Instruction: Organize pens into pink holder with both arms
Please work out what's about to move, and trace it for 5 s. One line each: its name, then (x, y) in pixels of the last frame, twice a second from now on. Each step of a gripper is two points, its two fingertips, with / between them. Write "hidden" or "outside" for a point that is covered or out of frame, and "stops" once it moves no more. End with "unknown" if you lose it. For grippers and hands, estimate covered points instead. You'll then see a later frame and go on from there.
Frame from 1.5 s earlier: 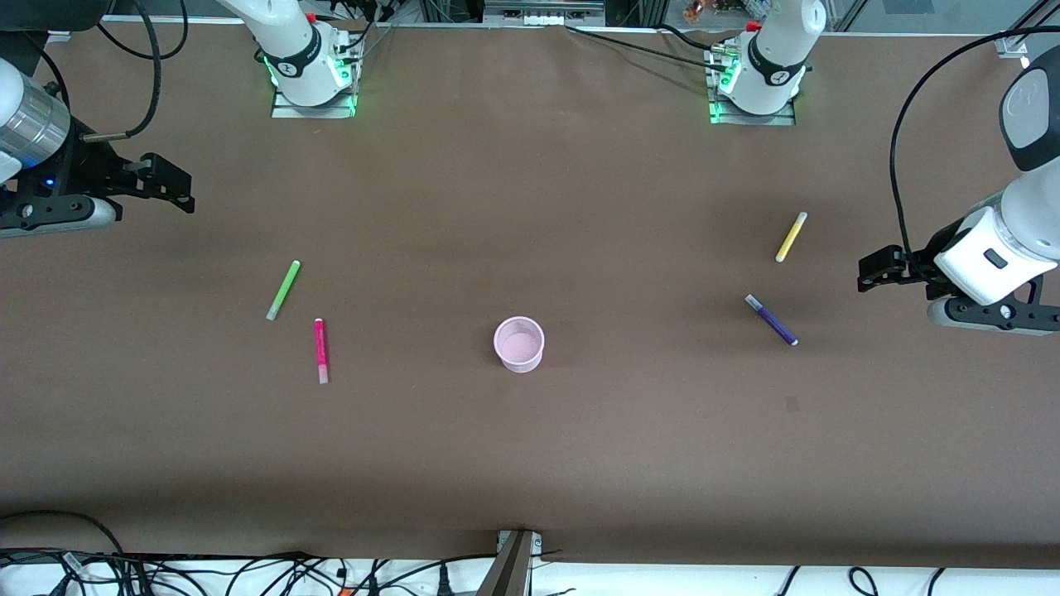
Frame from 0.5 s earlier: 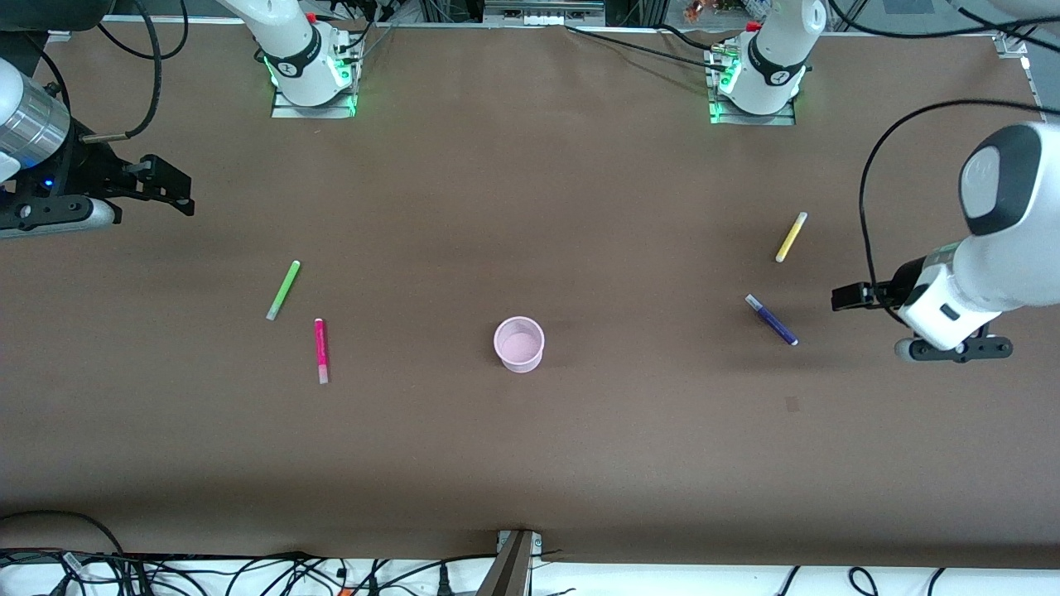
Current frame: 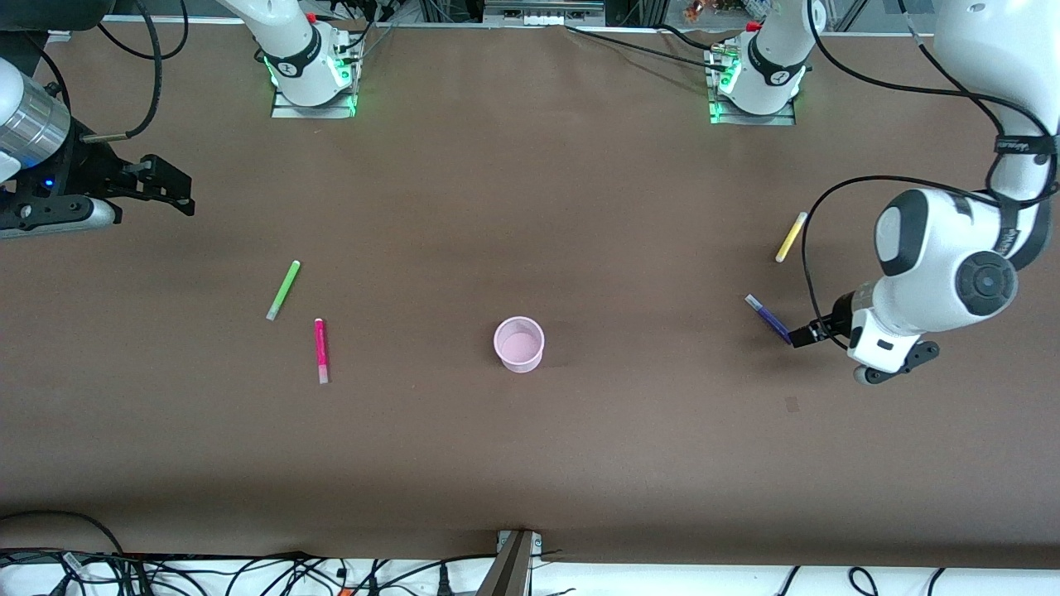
blue pen: (772, 320) (772, 320) (772, 320) (772, 320) (771, 321) (771, 322) (762, 327) (714, 332) (634, 330) (585, 334) (548, 339)
robot's left gripper: (792, 338)/(834, 320) (777, 336)/(812, 313) (778, 342)/(809, 319) (771, 347)/(798, 327) (767, 342)/(792, 324) (771, 337)/(783, 329) (775, 341)/(781, 337) (722, 352)/(729, 347) (630, 339)/(636, 333) (569, 346)/(574, 340) (552, 349)/(558, 343)
robot's right gripper: (122, 217)/(189, 210) (122, 218)/(189, 211) (122, 217)/(189, 210) (122, 217)/(188, 211) (122, 217)/(188, 211) (121, 218)/(188, 211) (119, 218)/(185, 211) (119, 217)/(185, 211) (118, 217)/(185, 211) (115, 218)/(182, 213) (155, 246)/(215, 241)

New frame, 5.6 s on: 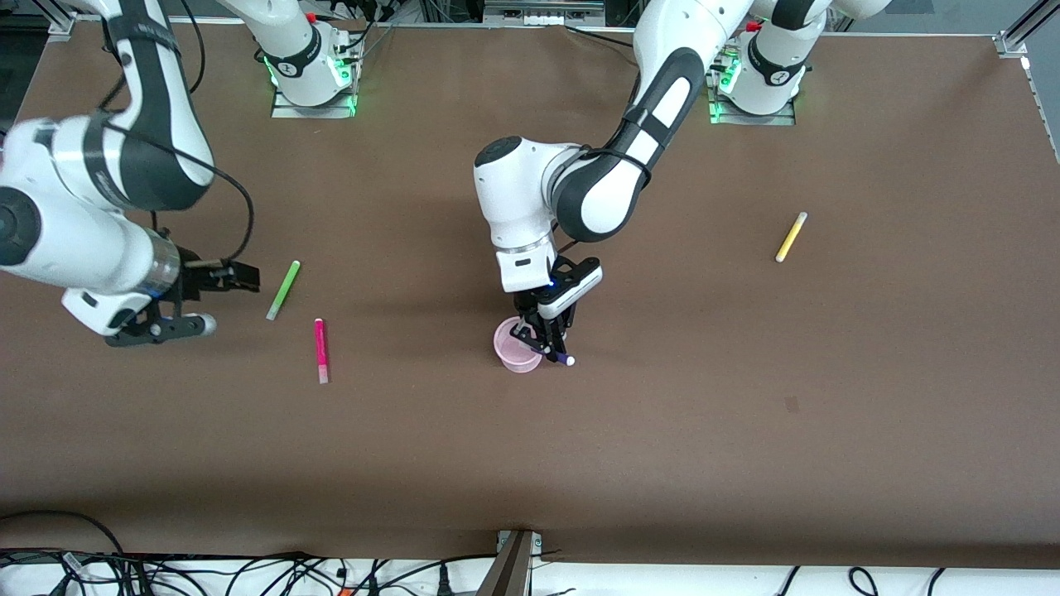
blue pen: (543, 346) (539, 348) (528, 349) stops
pink pen: (321, 351) (321, 351) (321, 351) (322, 351) (325, 348) (343, 339) (394, 319) (455, 315) (511, 319) (524, 322) (525, 324)
robot's left gripper: (551, 359)/(557, 353) (547, 360)/(554, 355) (535, 367)/(558, 348) (546, 376)/(584, 346) (664, 371)/(713, 340) (789, 333)/(851, 323) (840, 308)/(899, 311) (863, 305)/(922, 308) (880, 305)/(939, 308) (885, 299)/(946, 303) (860, 298)/(922, 302)
robot's right gripper: (199, 294)/(253, 287) (263, 344)/(308, 339) (295, 343)/(331, 339) (307, 331)/(324, 329) (313, 330)/(321, 329) (330, 315)/(338, 315) (398, 291)/(405, 295) (483, 283)/(490, 288) (532, 294)/(537, 299) (535, 302)/(540, 308) (536, 302)/(541, 309)

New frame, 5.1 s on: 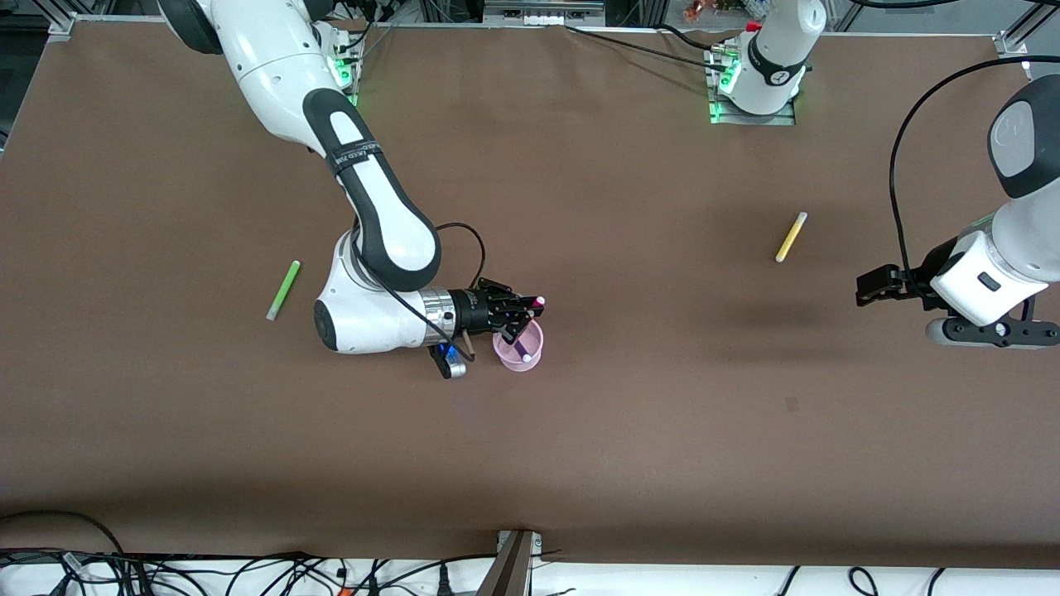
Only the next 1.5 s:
robot's left gripper: (860, 300)/(922, 303) (837, 300)/(897, 305) stops
robot's right gripper: (536, 302)/(541, 309) (534, 299)/(547, 318) (502, 304)/(531, 333) (367, 317)/(407, 334)

